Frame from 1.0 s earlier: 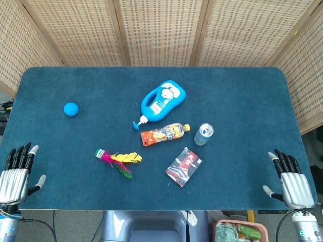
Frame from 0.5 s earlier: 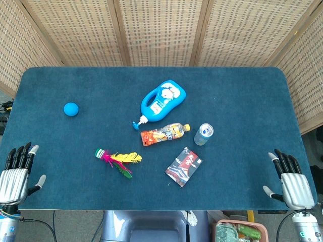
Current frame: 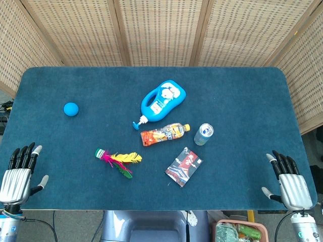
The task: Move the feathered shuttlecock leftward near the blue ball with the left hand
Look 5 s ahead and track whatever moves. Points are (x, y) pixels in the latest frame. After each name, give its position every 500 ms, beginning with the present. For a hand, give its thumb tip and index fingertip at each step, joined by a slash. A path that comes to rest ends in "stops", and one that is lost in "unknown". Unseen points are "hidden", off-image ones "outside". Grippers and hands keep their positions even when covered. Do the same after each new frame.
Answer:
colorful feathered shuttlecock: (118, 160) (118, 160) (118, 160) (118, 160) (118, 160) (118, 160) (116, 158) (106, 153) (88, 147) (78, 146) (81, 145)
left robot hand: (47, 176)/(40, 147) (68, 176)/(71, 153) (94, 169)/(97, 151) (108, 171)/(113, 154) (118, 172)/(124, 157) (127, 172)/(131, 162) (127, 169)/(130, 161) (116, 160)/(117, 153) (95, 148)/(93, 143) (79, 144)/(76, 140) (80, 145)/(78, 141)

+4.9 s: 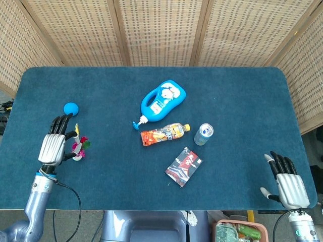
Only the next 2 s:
colorful feathered shuttlecock: (79, 145) (89, 145) (92, 148) stops
left robot hand: (80, 145)/(78, 141) (81, 146)/(79, 142) (82, 152)/(75, 128) (70, 164)/(62, 130) (52, 176)/(45, 143)

